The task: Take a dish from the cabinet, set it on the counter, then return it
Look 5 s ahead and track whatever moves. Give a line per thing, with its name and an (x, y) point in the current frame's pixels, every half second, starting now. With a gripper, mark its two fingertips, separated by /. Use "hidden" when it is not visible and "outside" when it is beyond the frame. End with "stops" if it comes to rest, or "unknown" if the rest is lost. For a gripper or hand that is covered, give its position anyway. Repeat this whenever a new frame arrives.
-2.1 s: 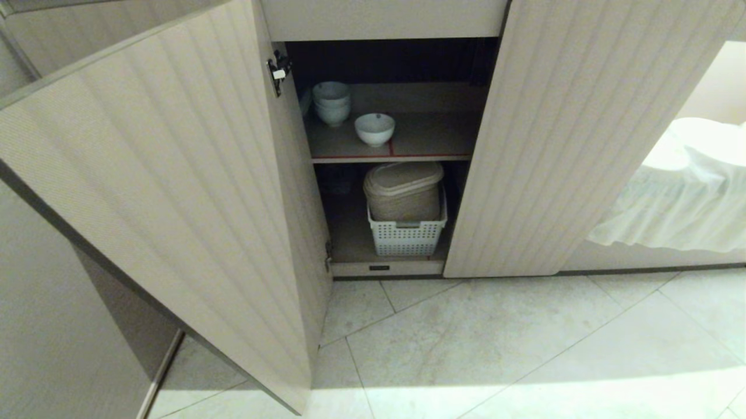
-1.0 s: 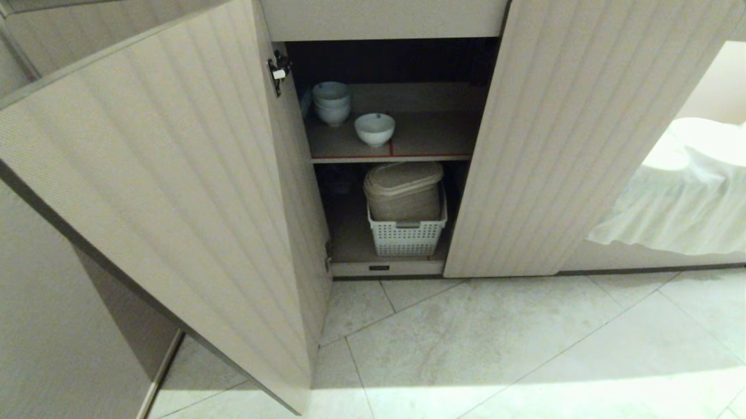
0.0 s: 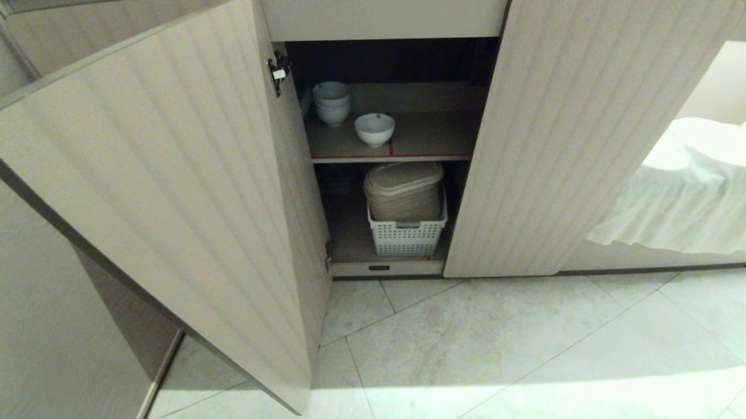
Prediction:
white ceramic bowl: (374, 129) (371, 129) (365, 128) (331, 128) (298, 128) (270, 129) (260, 129) stops

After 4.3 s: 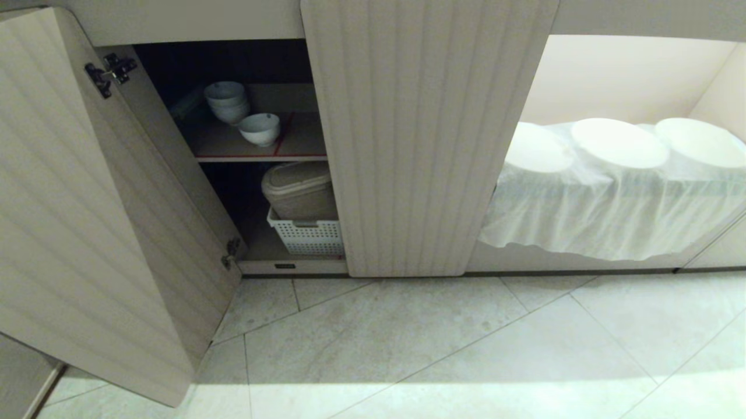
white ceramic bowl: (260, 129) (260, 129) (260, 129) (260, 129) (260, 129) (260, 129) (260, 129) (260, 130) (252, 141) (239, 162) (226, 181)

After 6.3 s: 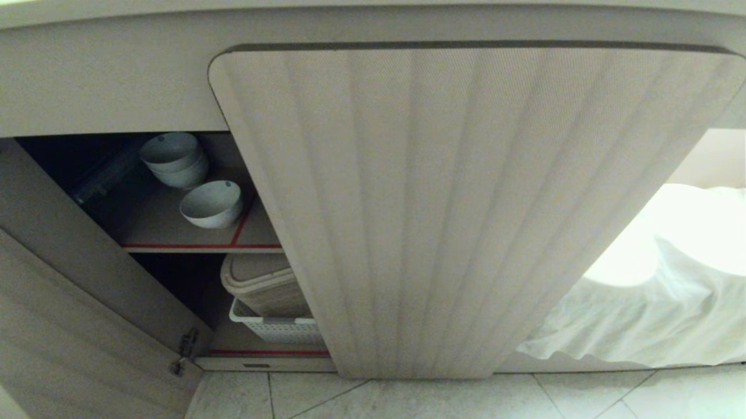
robot's left gripper: outside outside outside outside (81, 381)/(83, 381) (120, 347)/(122, 346) (141, 310)/(143, 309) (156, 289)/(158, 288) (164, 270)/(166, 269) (168, 253)/(169, 251) (172, 236)/(173, 234)

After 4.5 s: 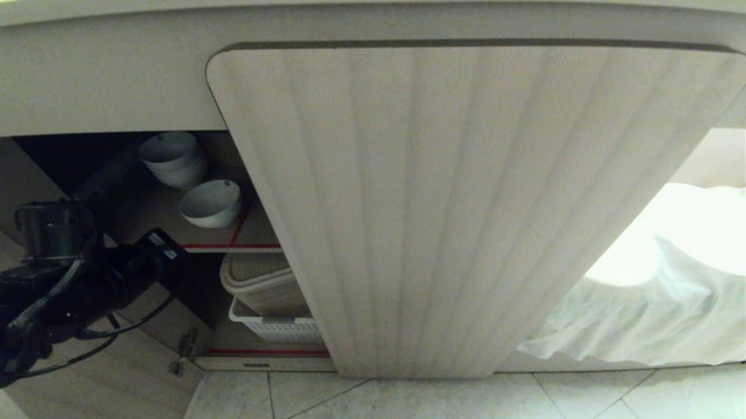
robot's left gripper: (168, 252)/(169, 251) (172, 236)/(173, 235) (175, 240)/(176, 238) (176, 233)/(178, 231) (175, 232)/(177, 231) (175, 230)/(176, 229) (163, 241)/(189, 217) (158, 248)/(196, 212) (154, 253)/(196, 213) (162, 249)/(203, 208) (162, 248)/(201, 205)

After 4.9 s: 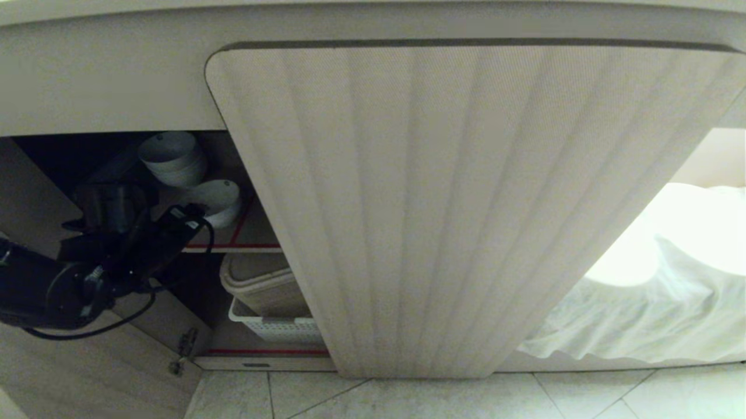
robot's left gripper: (161, 250)/(200, 207) (166, 243)/(204, 201) (170, 237)/(207, 195) (172, 236)/(208, 194) (170, 235)/(205, 194) (174, 234)/(209, 195) (179, 232)/(213, 194) stops

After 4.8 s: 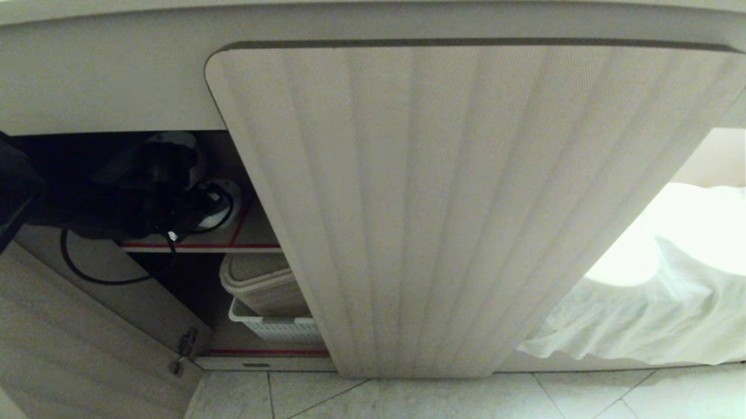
robot's left gripper: (180, 228)/(217, 191) (180, 227)/(218, 191) (179, 234)/(218, 198) (180, 232)/(218, 196) (180, 232)/(219, 197) (178, 239)/(218, 203) (177, 242)/(217, 207) (185, 236)/(208, 214) (194, 226)/(201, 220) (193, 228)/(200, 222) (188, 235)/(196, 228)

